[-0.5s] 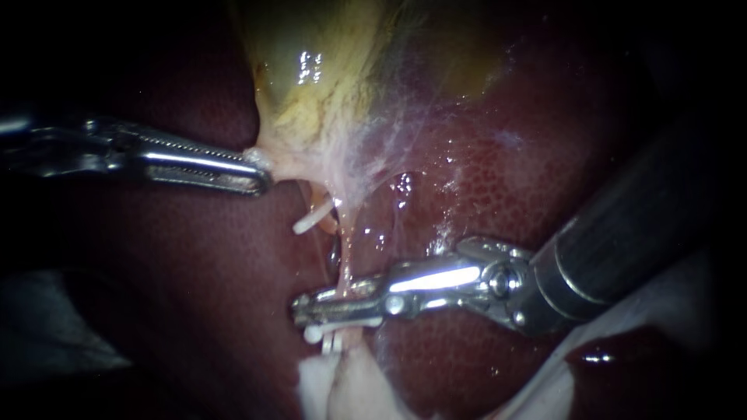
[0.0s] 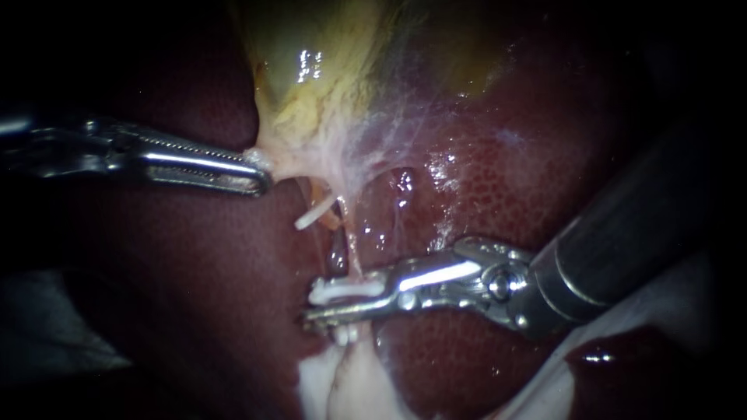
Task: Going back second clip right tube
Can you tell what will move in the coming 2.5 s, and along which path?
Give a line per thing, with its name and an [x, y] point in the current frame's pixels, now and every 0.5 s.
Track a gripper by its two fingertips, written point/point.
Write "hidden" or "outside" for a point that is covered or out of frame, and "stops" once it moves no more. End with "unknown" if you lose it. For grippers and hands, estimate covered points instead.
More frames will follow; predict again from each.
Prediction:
white surgical clip: [347, 289] [366, 249] [346, 276] [348, 278] [351, 278] [356, 278]
left gripper: [266, 165]/[267, 186] [265, 165]/[266, 186] [264, 165]/[265, 187] [263, 167]/[263, 188] [272, 167]/[272, 188] [286, 167]/[286, 188]
right gripper: [313, 292]/[303, 317] [363, 236]/[344, 276] [382, 229]/[364, 275] [412, 216]/[402, 282] [454, 202]/[445, 276] [459, 201]/[451, 274]

